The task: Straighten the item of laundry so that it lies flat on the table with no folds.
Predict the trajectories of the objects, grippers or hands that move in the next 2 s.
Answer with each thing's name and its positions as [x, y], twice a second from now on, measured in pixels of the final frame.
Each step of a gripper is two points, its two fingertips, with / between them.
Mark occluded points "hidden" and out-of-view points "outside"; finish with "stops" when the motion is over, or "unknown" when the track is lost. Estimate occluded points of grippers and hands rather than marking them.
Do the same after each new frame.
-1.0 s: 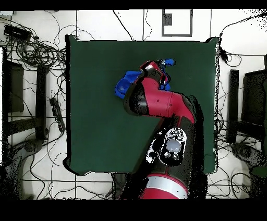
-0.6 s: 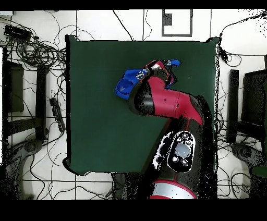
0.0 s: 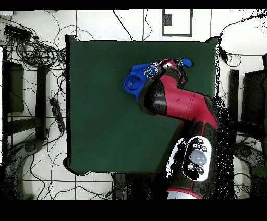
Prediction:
gripper: [179, 62]/[179, 62] [175, 56]/[180, 64] [171, 56]/[177, 65] [147, 68]/[153, 76] [128, 73]/[135, 80]

